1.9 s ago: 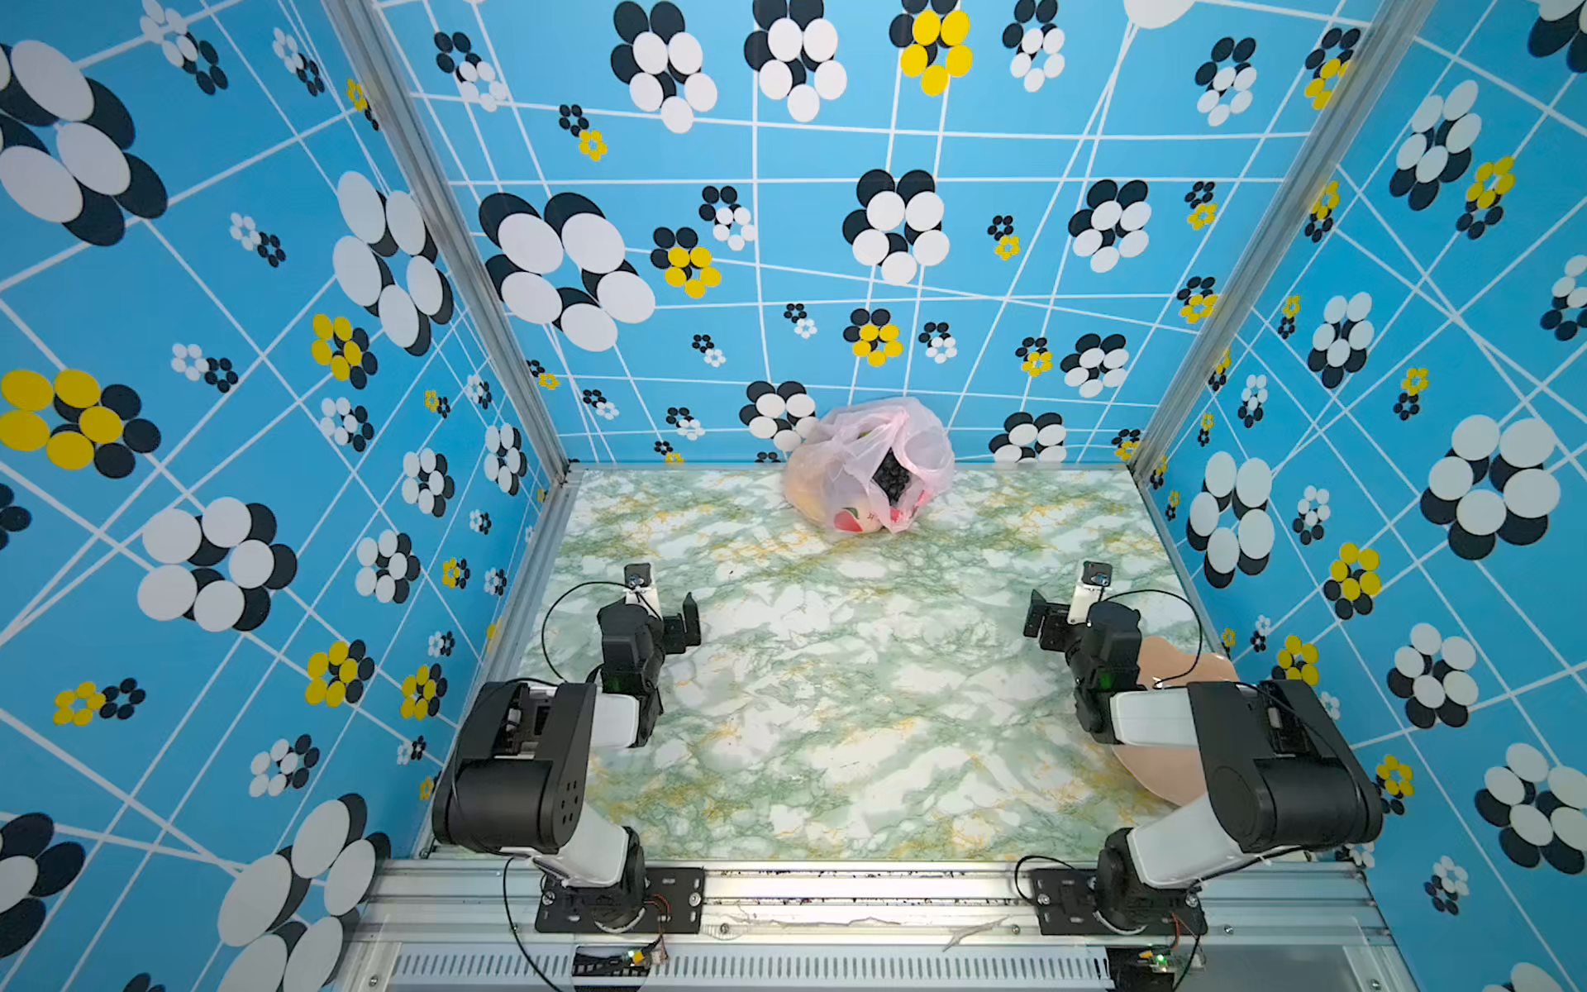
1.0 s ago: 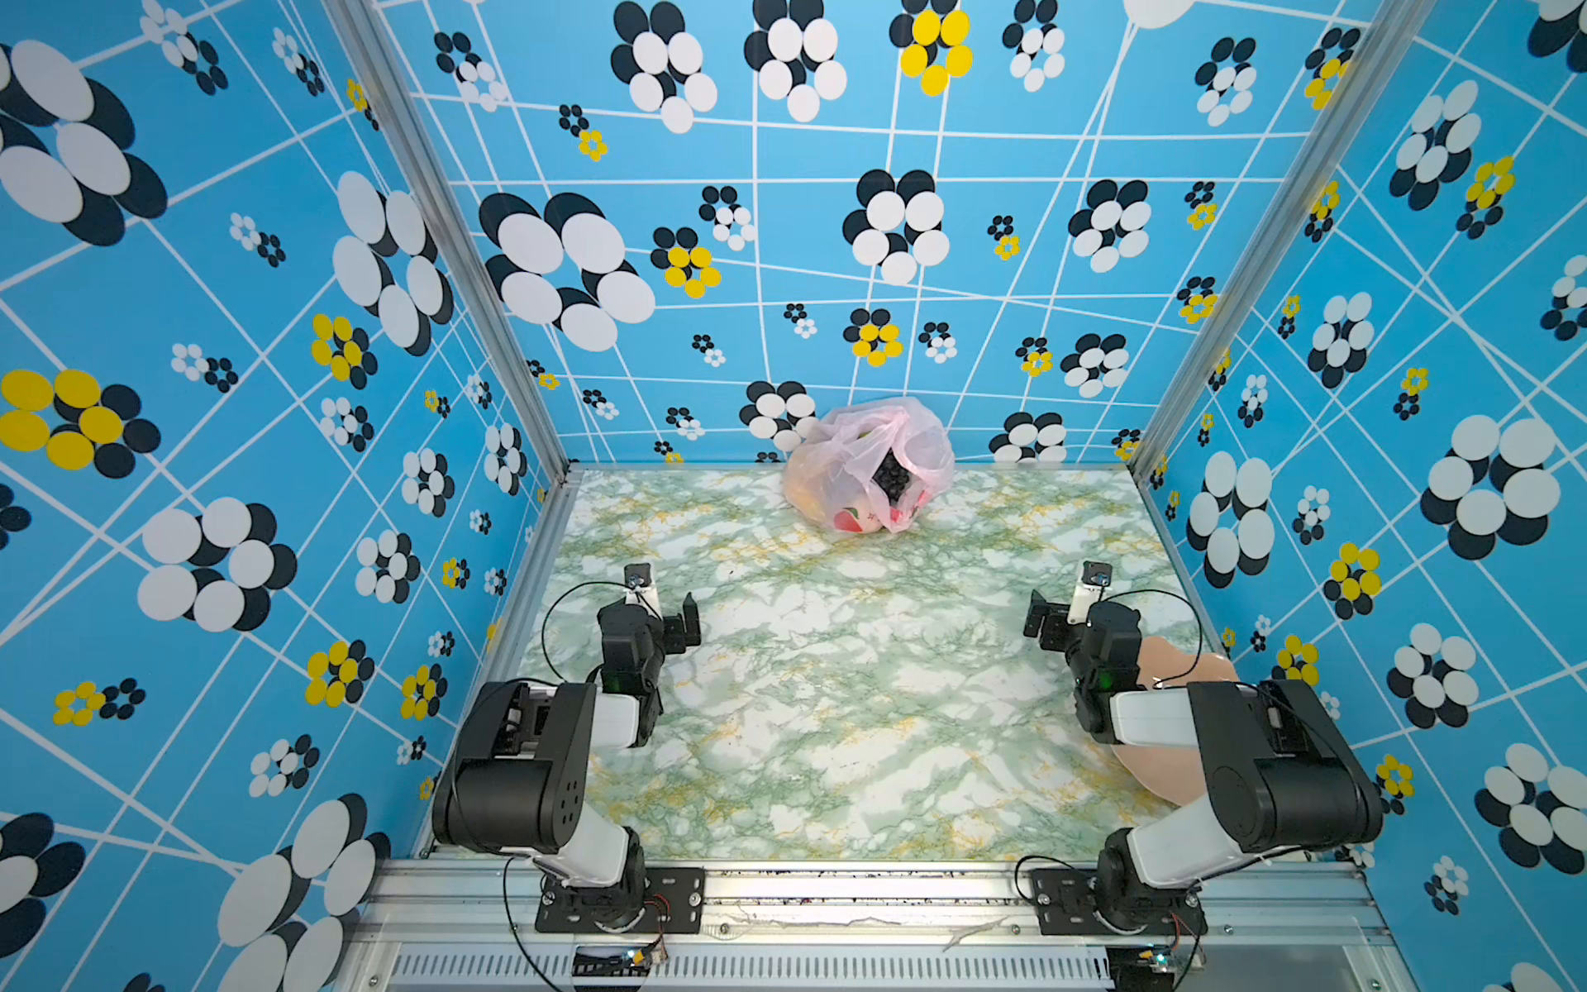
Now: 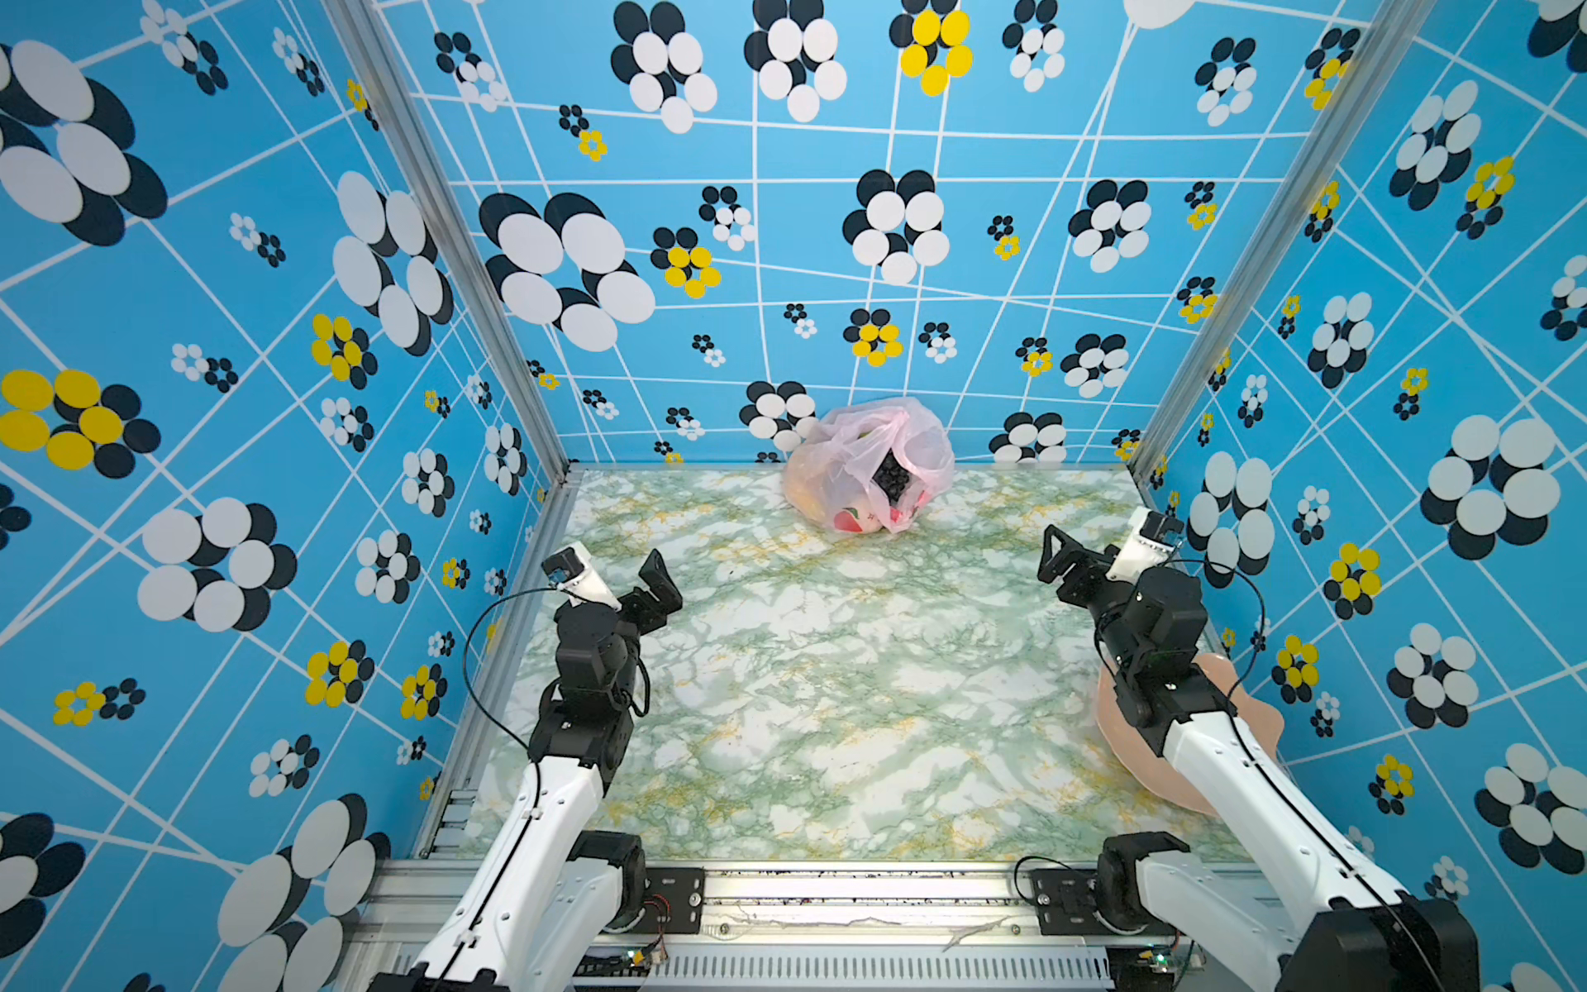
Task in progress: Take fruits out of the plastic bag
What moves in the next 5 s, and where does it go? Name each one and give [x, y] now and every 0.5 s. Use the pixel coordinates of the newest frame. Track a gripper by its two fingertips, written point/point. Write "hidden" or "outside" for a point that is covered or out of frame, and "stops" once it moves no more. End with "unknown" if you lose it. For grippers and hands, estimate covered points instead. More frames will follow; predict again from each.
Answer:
pink plastic bag: [868, 466] [868, 466] [868, 466] [870, 466] [878, 469] [887, 491] [864, 534] [835, 571] [824, 580] [823, 546] [823, 586]
orange fruit: hidden hidden hidden hidden hidden [841, 503] [832, 540] [824, 565] [823, 566] hidden [826, 573]
bumpy green fruit: hidden hidden hidden hidden [879, 453] [863, 478] [850, 515] [844, 540] [843, 543] hidden [853, 553]
dark grape bunch: [890, 476] [890, 476] [890, 476] [890, 476] [886, 480] [879, 503] [865, 542] [859, 570] [856, 571] hidden [843, 590]
black avocado: hidden hidden hidden hidden hidden [836, 521] [823, 562] [812, 589] [809, 579] hidden [796, 588]
left gripper: [590, 570]/[655, 548] [813, 504]/[833, 501] [878, 482]/[900, 467] [880, 489]/[894, 482] [854, 498]/[862, 496] [823, 533]/[830, 533] [795, 594]/[802, 594] [761, 616]/[768, 616] [747, 565]/[752, 565] [728, 507]/[733, 507] [713, 595]/[719, 597]
right gripper: [1049, 526]/[1111, 548] [1016, 563]/[1021, 606] [1009, 571]/[1014, 613] [1001, 573]/[1006, 616] [981, 575]/[988, 618] [958, 573]/[965, 618] [922, 558]/[926, 602] [930, 532]/[922, 572] [930, 517]/[925, 531] [939, 460]/[936, 468] [936, 573]/[933, 581]

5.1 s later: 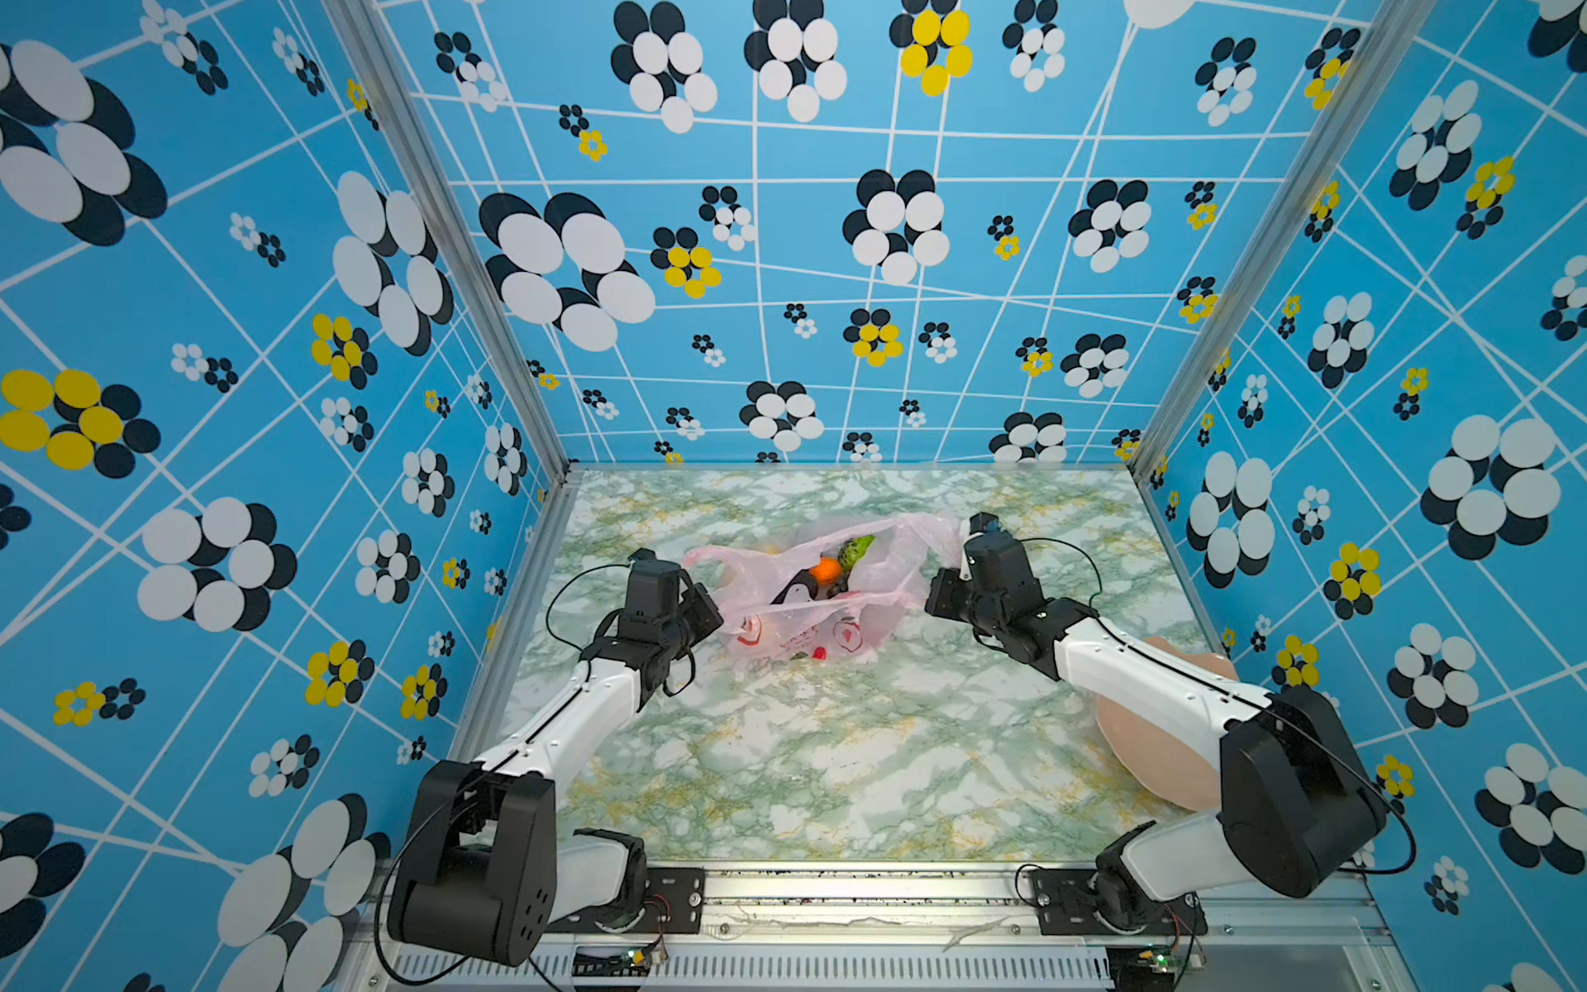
left gripper: [712, 608]/[717, 610] [717, 618]/[722, 620] [751, 620]/[759, 595] [848, 595]/[873, 570] [838, 595]/[858, 579] [793, 562]/[808, 552] [749, 551]/[756, 549] [743, 564]/[748, 564] [758, 574]/[763, 576] stops
right gripper: [935, 590]/[932, 598] [935, 620]/[932, 627] [937, 625]/[935, 632] [945, 627]/[942, 635] [947, 644]/[944, 651] [954, 637]/[951, 645] [969, 606]/[967, 614] [963, 586]/[961, 593] [947, 520]/[945, 528] [939, 507]/[936, 514] [925, 540]/[923, 547]

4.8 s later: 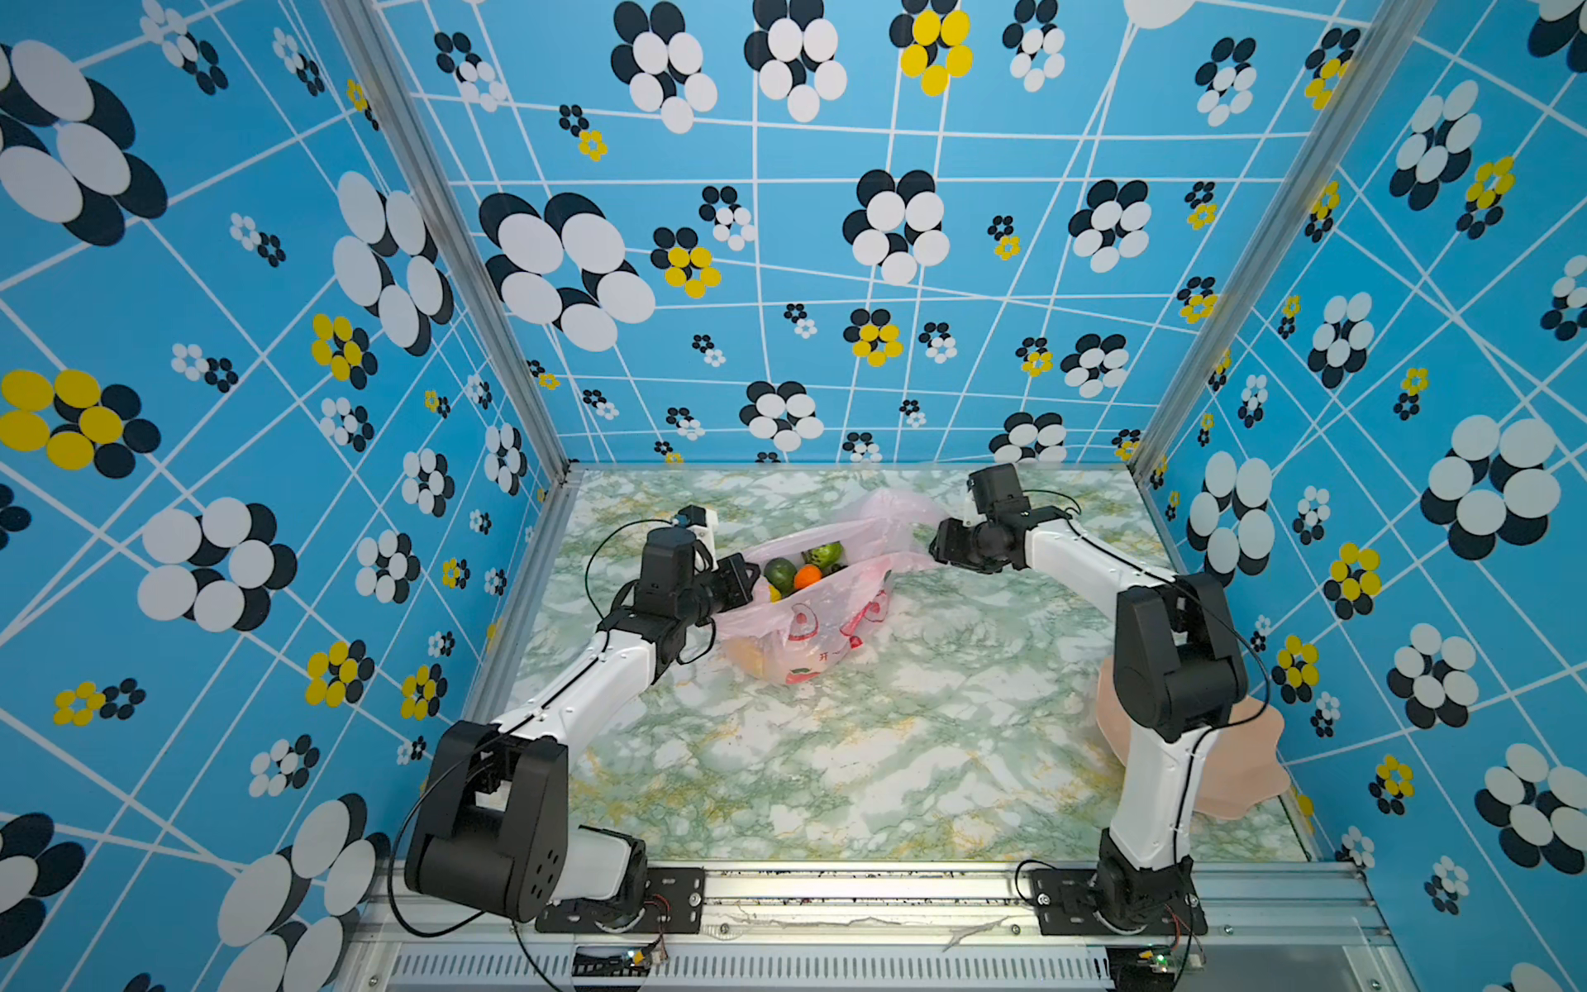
beige pear: [749, 655] [756, 658] [764, 661] [753, 654] [735, 618] [731, 599] [735, 600] [743, 621] [751, 640] [751, 642] [749, 613]
left gripper: [749, 578]/[754, 578] [767, 585]/[772, 585] [785, 593]/[790, 593] [762, 579]/[767, 579] [736, 529]/[741, 529] [731, 512]/[738, 511] [736, 528]/[744, 526] [755, 568]/[762, 566] [771, 603]/[779, 600] [759, 610]/[766, 608] [714, 622]/[719, 625]
right gripper: [937, 538]/[935, 546] [906, 542]/[905, 550] [876, 547]/[875, 554] [877, 542]/[877, 550] [896, 542]/[896, 550] [904, 541]/[904, 548] [905, 546]/[905, 553] [896, 577]/[897, 585] [885, 608]/[888, 615] [893, 613]/[895, 620] [923, 558]/[923, 563]

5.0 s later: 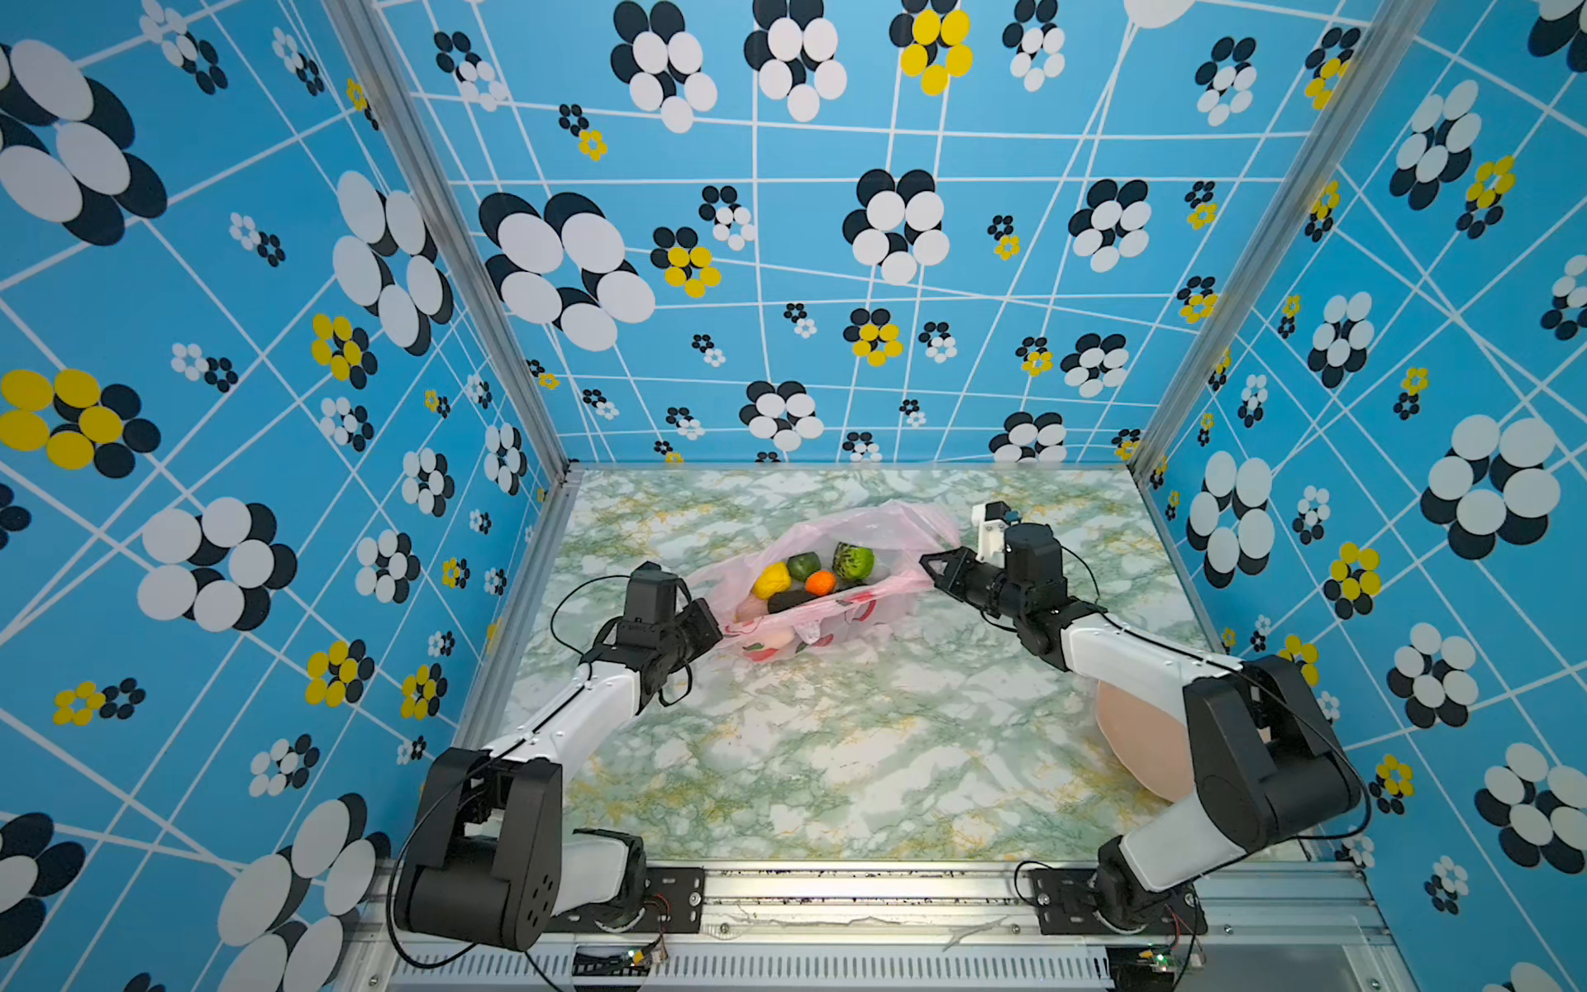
beige pear: [749, 613] [749, 617] [748, 617] [747, 615] [744, 611] [744, 612] [748, 617] [753, 619] [758, 621] [766, 627] [791, 638]
left gripper: [714, 622]/[719, 625] [712, 625]/[717, 627] [722, 611]/[728, 611] [735, 593]/[743, 591] [719, 562]/[727, 560] [727, 559]/[735, 557] [745, 589]/[753, 587] [742, 625]/[750, 622] [738, 634]/[745, 631] [746, 628]/[751, 625] [766, 647]/[771, 645]
right gripper: [923, 558]/[923, 563] [927, 568]/[927, 573] [928, 579]/[928, 584] [930, 590]/[930, 595] [934, 591]/[934, 596] [929, 564]/[929, 571] [908, 556]/[911, 580] [881, 543]/[889, 575] [871, 520]/[879, 542] [873, 497]/[876, 508] [874, 530]/[877, 540]

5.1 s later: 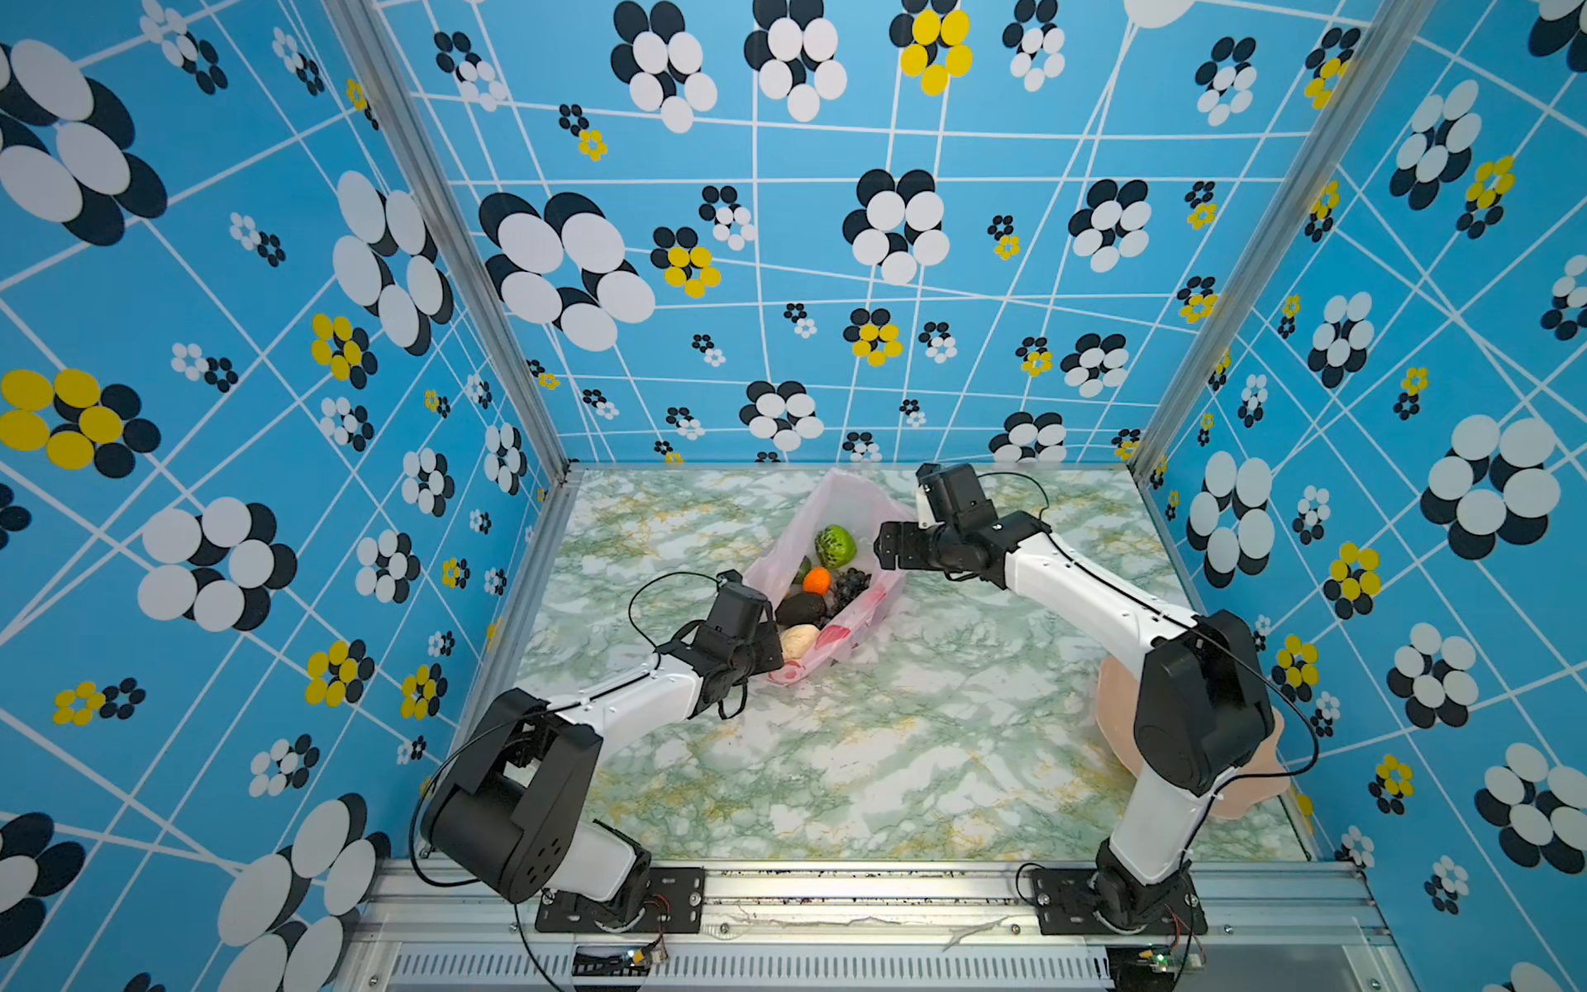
pink plastic bag: [821, 575] [821, 578] [832, 600] [815, 585] [777, 548] [784, 553] stops
orange fruit: [818, 583] [818, 583] [820, 583] [809, 573] [776, 546] stops
bumpy green fruit: [836, 546] [833, 546] [838, 554] [825, 543] [786, 516] stops
dark grape bunch: [848, 588] [850, 590] [853, 599] [838, 592] [804, 563] stops
yellow lemon: hidden hidden [756, 590] [751, 582] [739, 563] stops
dark green lime: [798, 568] [798, 568] hidden hidden [761, 533] stops
black avocado: [801, 610] [803, 613] [808, 615] [793, 602] [764, 573] stops
beige pear: [796, 640] [806, 645] [804, 651] [779, 632] [739, 598] stops
left gripper: [771, 655]/[776, 652] [781, 660]/[786, 657] [775, 679]/[779, 677] [749, 657]/[754, 654] [714, 620]/[719, 618] [717, 623]/[722, 620] [724, 627]/[729, 625] stops
right gripper: [878, 543]/[880, 553] [883, 570]/[883, 580] [909, 625]/[911, 635] [892, 612]/[892, 622] [854, 566]/[854, 576] [870, 567]/[870, 578] [899, 557]/[901, 591] [998, 658]/[1029, 680] [1049, 711]/[1092, 727] [1063, 718]/[1095, 729] [1072, 717]/[1085, 720]

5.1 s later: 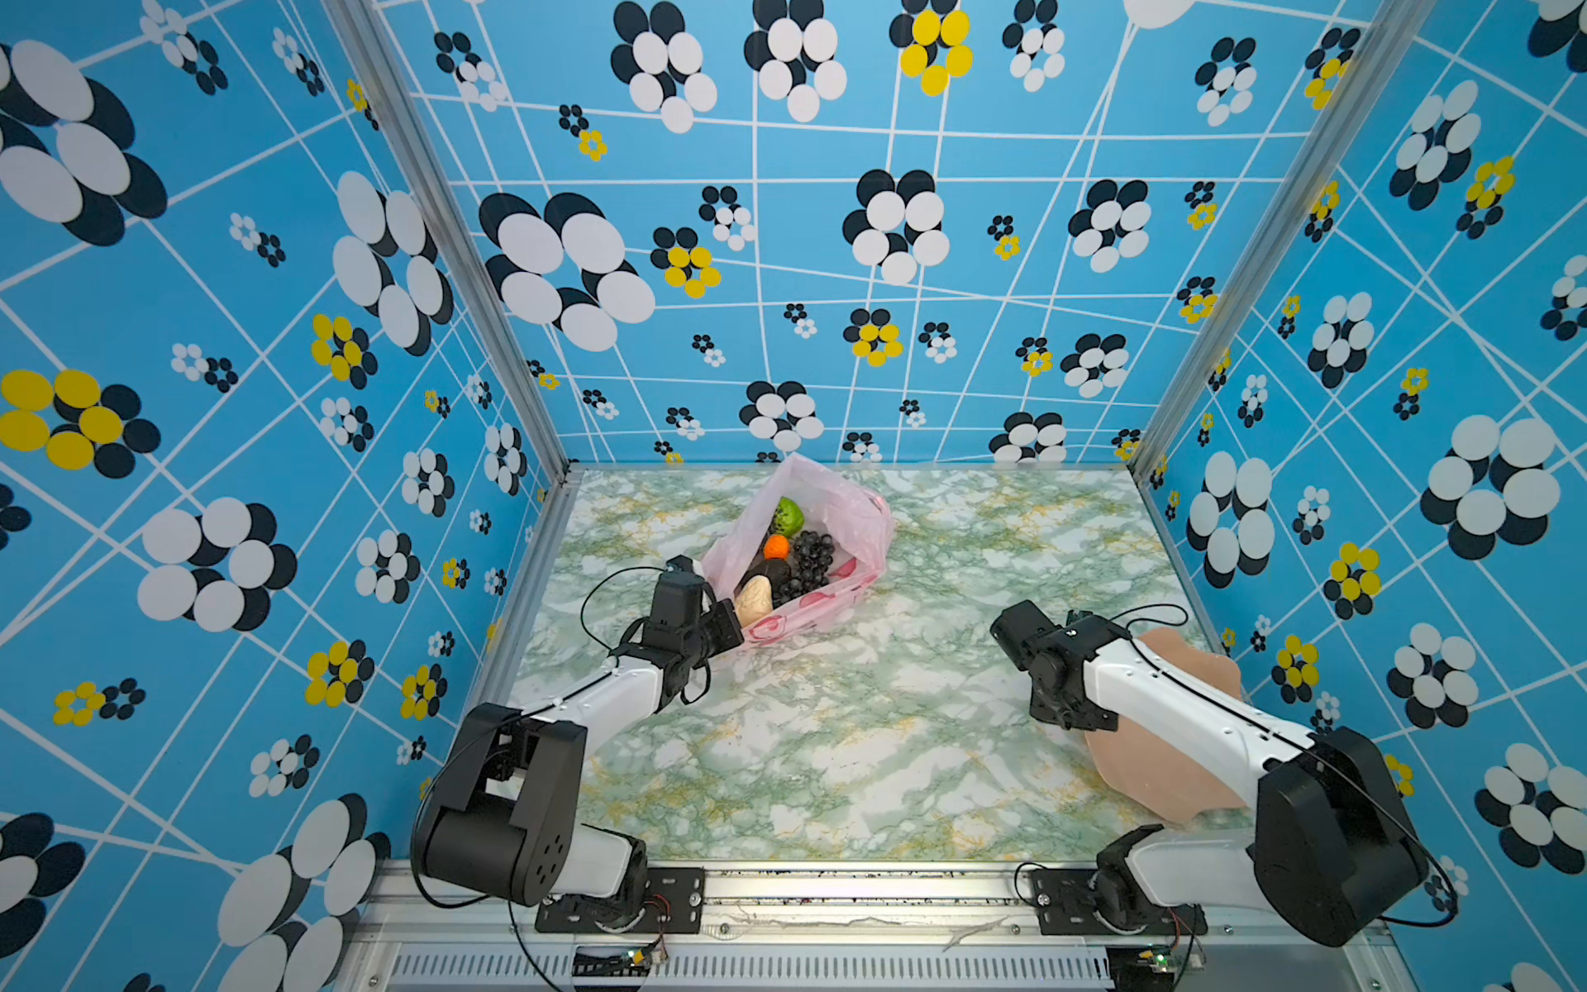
peach scalloped bowl: [1168, 727] [1036, 665] [945, 665] [908, 673] [908, 677] [908, 677] [902, 678] [878, 680] stops
right gripper: [1074, 717]/[1084, 719] [972, 694]/[982, 697] [875, 719]/[885, 719] [844, 739]/[856, 737] [858, 729]/[876, 730] [946, 647]/[948, 688] [936, 638]/[937, 675] [918, 632]/[921, 671] [882, 595]/[888, 633] [802, 558]/[813, 589] [772, 549]/[787, 572]

